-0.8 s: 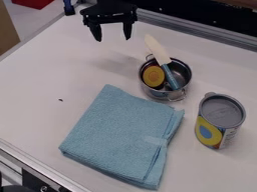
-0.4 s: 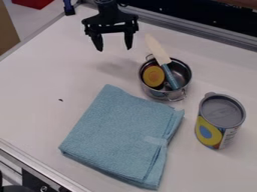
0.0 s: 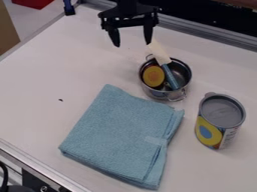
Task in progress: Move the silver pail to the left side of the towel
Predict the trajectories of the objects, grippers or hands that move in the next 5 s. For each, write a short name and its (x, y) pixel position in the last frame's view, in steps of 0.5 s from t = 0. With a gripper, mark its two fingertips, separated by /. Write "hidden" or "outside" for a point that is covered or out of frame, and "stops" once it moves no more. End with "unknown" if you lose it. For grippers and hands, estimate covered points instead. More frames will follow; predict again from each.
silver pot: (165, 79) (165, 79) (165, 79) (165, 79) (165, 79) (167, 79) (168, 79) (161, 76) (147, 69) (132, 65) (109, 72)
toy knife with blue handle: (162, 60) (162, 60) (162, 60) (162, 60) (162, 60) (162, 61) (161, 62) (153, 58) (142, 51) (128, 47) (106, 53)
red and yellow toy fruit half: (153, 76) (153, 76) (153, 76) (153, 76) (153, 76) (155, 76) (157, 77) (150, 74) (137, 67) (122, 63) (99, 70)
black gripper: (118, 47)/(148, 44) (160, 61)/(191, 57) (186, 72)/(217, 67) (187, 78)/(215, 73) (186, 84)/(212, 77) (185, 86)/(208, 80) (188, 84)/(199, 80) (181, 80)/(187, 77) (167, 74)/(173, 72) (152, 70)/(157, 69) (130, 75)/(135, 75)

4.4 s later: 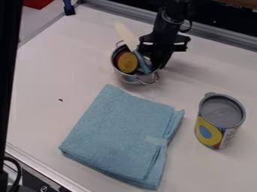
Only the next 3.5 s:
silver pot: (136, 64) (113, 70) (90, 77) (67, 83) (55, 86) stops
toy knife with blue handle: (133, 46) (110, 52) (88, 57) (65, 63) (56, 66) stops
red and yellow toy fruit half: (127, 62) (103, 68) (80, 75) (56, 81) (44, 84) stops
black gripper: (157, 69)/(162, 68) (134, 74)/(140, 74) (112, 80)/(118, 79) (90, 85)/(96, 85) (76, 89)/(86, 88) (72, 88)/(92, 87) (71, 76)/(103, 73) (83, 67)/(114, 61)

